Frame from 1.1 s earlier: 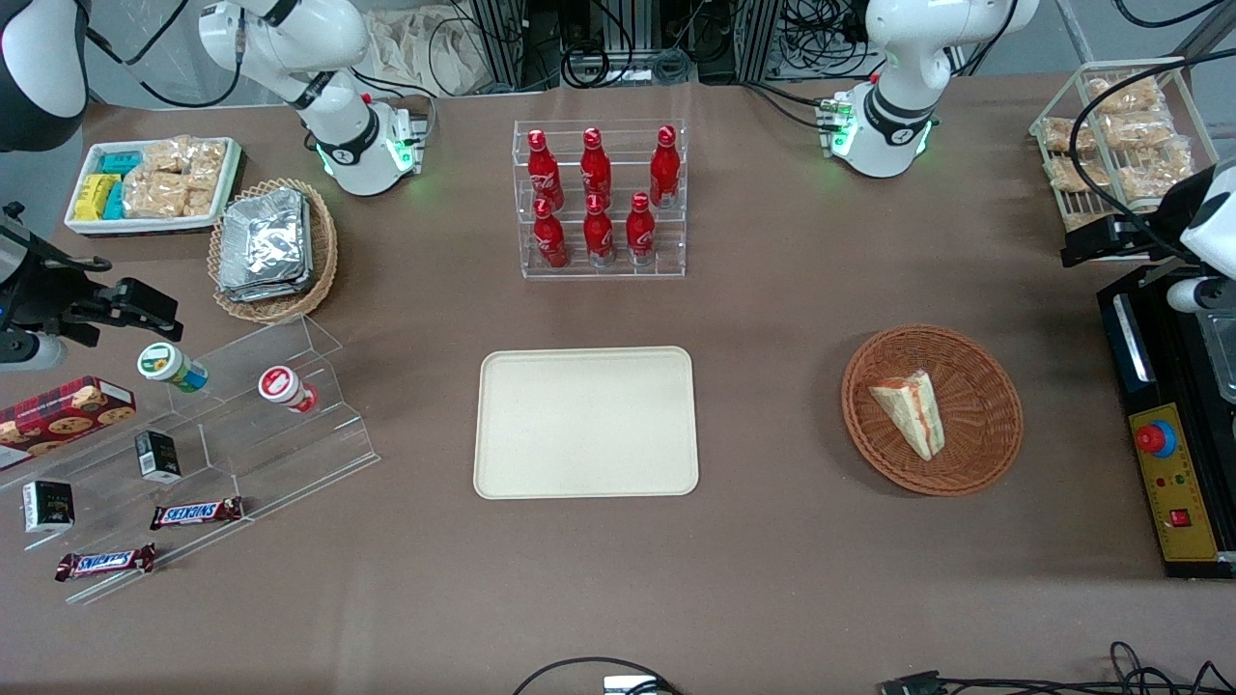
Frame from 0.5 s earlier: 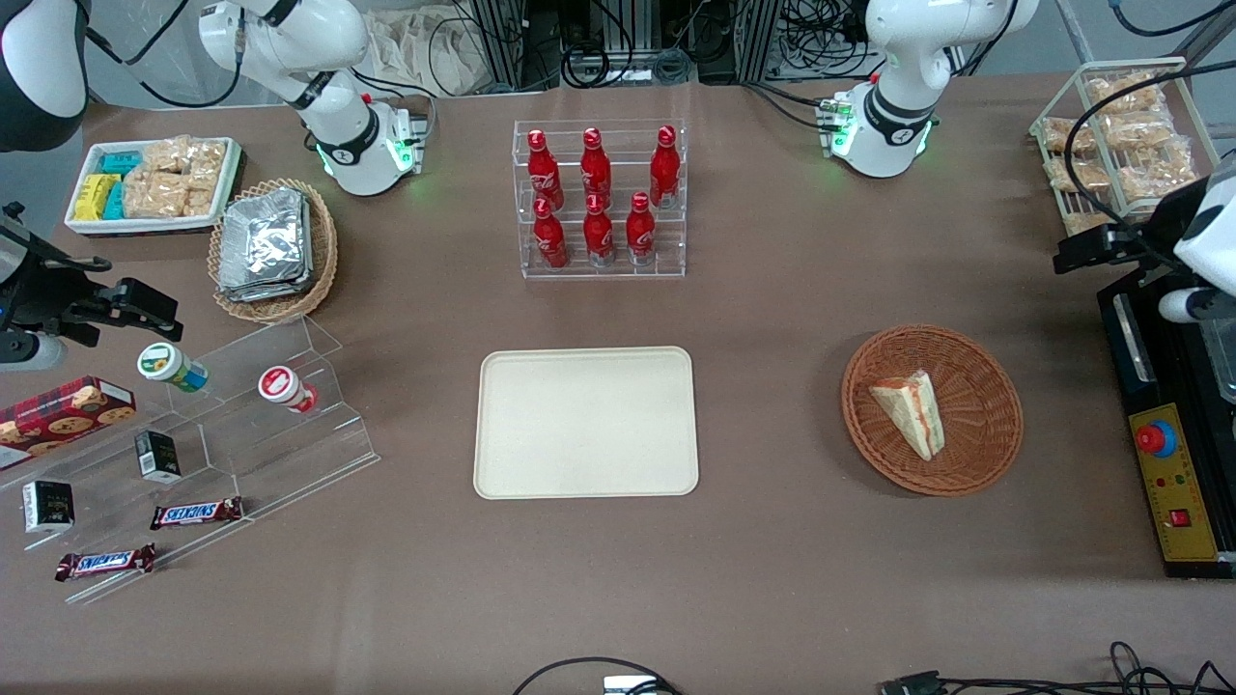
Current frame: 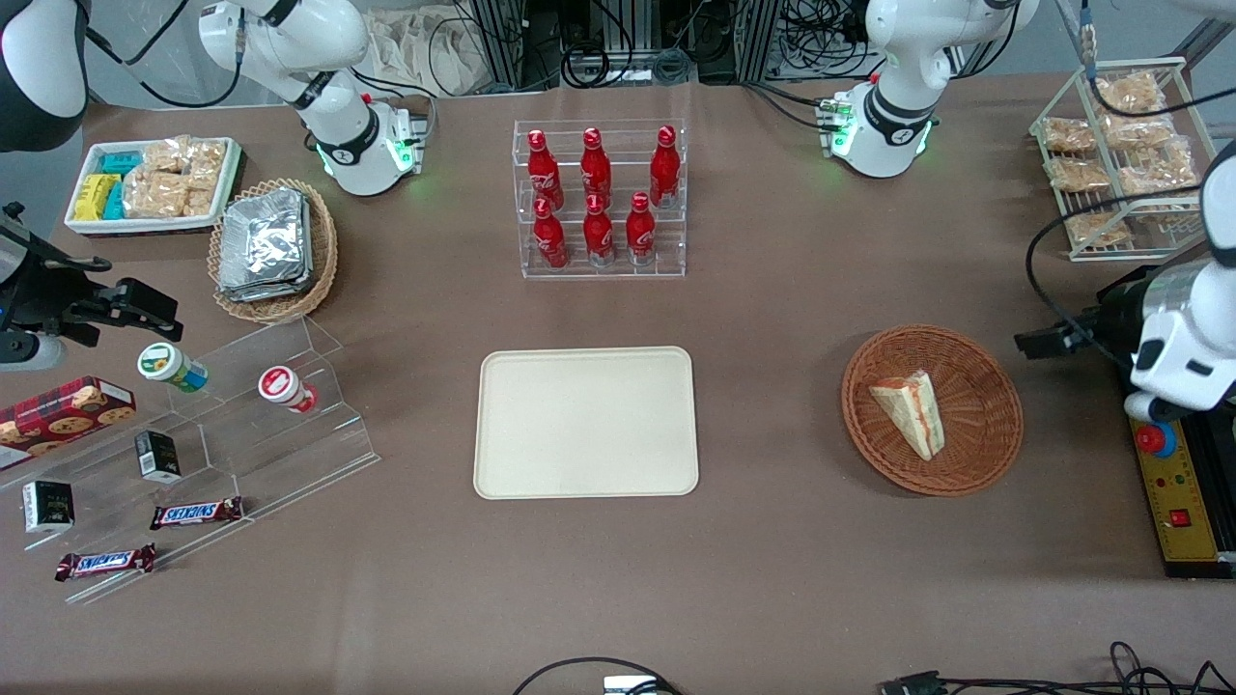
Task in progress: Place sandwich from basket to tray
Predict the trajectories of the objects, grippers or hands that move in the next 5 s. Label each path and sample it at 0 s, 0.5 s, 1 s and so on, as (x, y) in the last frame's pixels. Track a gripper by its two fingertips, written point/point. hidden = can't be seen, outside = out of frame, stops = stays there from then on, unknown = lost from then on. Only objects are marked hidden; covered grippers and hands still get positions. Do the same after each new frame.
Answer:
wrapped triangular sandwich: (912, 411) (912, 411) (912, 411) (912, 411) (910, 411) (906, 409) hidden hidden hidden hidden (664, 434)
gripper: (1021, 342)/(1083, 315) (970, 406)/(1014, 367) (927, 424)/(962, 384) (903, 429)/(936, 390) (886, 421)/(911, 393) (892, 408)/(908, 396) (741, 381)/(753, 380) (672, 417)/(683, 415) (651, 419)/(675, 414) (638, 421)/(690, 411) (739, 398)/(800, 376)

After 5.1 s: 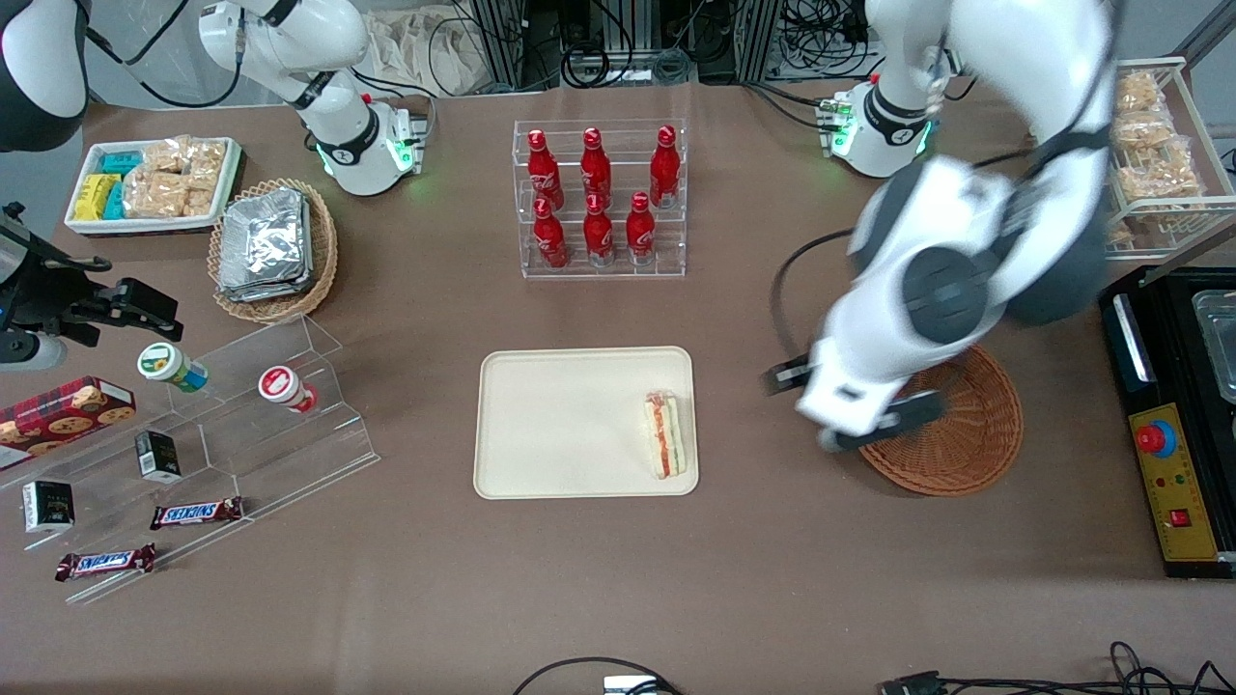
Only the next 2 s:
gripper: (781, 384)/(845, 361) (983, 281)/(1065, 267) (990, 275)/(1069, 263) (1058, 259)/(1136, 248) (1046, 259)/(1124, 250)

